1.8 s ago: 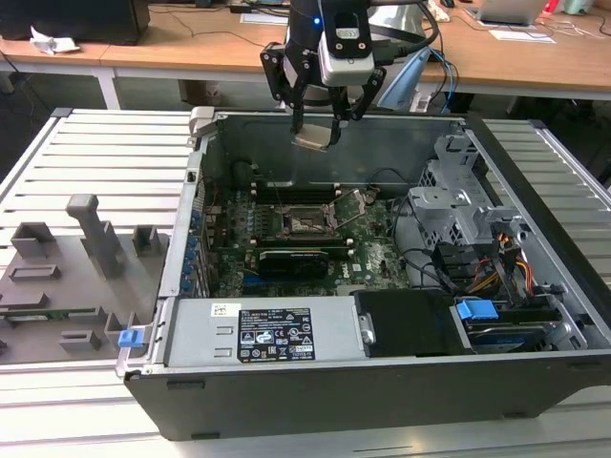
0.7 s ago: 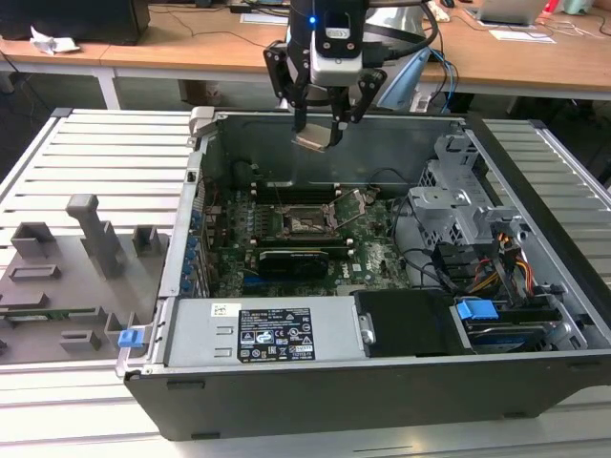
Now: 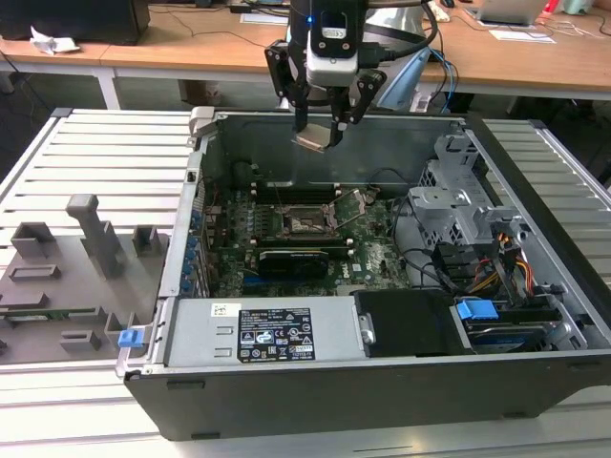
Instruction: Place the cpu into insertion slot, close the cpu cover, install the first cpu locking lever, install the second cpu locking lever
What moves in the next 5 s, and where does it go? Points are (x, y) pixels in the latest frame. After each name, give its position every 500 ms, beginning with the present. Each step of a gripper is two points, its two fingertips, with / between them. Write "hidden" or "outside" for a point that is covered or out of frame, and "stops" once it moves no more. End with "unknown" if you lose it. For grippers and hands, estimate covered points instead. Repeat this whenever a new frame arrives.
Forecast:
square silver CPU: (313, 137) (313, 137) (313, 138) (314, 138) (314, 139) (314, 139) (314, 142) (314, 144) (315, 146) stops
gripper: (333, 143)/(304, 132) (333, 143)/(304, 132) (333, 144)/(304, 132) (333, 144)/(304, 132) (333, 145)/(305, 132) (333, 146)/(307, 132) (333, 148)/(308, 133) (333, 152)/(309, 137) (332, 154)/(309, 139) (331, 158)/(311, 141) (331, 160)/(313, 143)

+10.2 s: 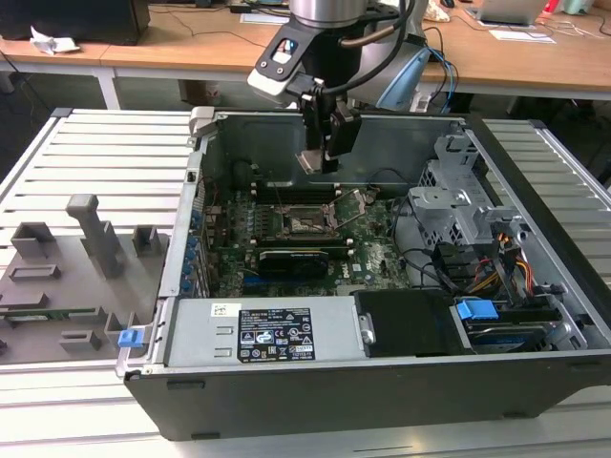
square silver CPU: (314, 161) (313, 162) (313, 163) (313, 164) (313, 165) (313, 166) (313, 167) (312, 169) (311, 173) (311, 177) (311, 182)
gripper: (328, 171)/(315, 152) (328, 172)/(315, 153) (328, 173)/(315, 154) (327, 174)/(315, 155) (327, 175)/(315, 156) (327, 175)/(315, 156) (327, 176)/(315, 157) (325, 179)/(313, 160) (324, 184)/(314, 164) (322, 189)/(316, 169) (320, 194)/(315, 175)

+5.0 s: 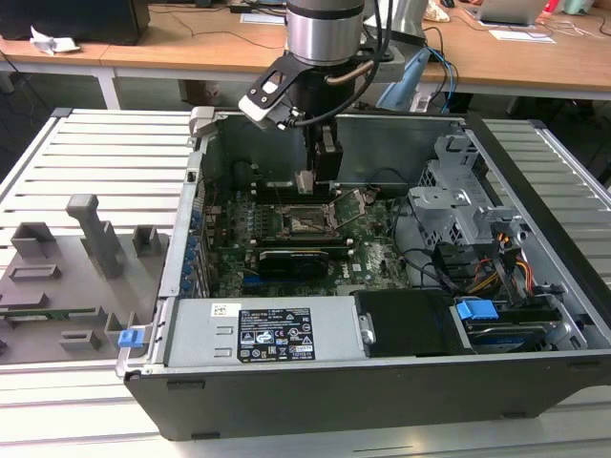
square silver CPU: (311, 182) (311, 188) (310, 192) (310, 199) (309, 204) (308, 207) (307, 210) stops
gripper: (320, 194)/(315, 175) (319, 201)/(315, 181) (318, 204)/(315, 185) (317, 210)/(314, 191) (316, 217)/(313, 197) (316, 219)/(312, 200) (315, 221)/(311, 202) stops

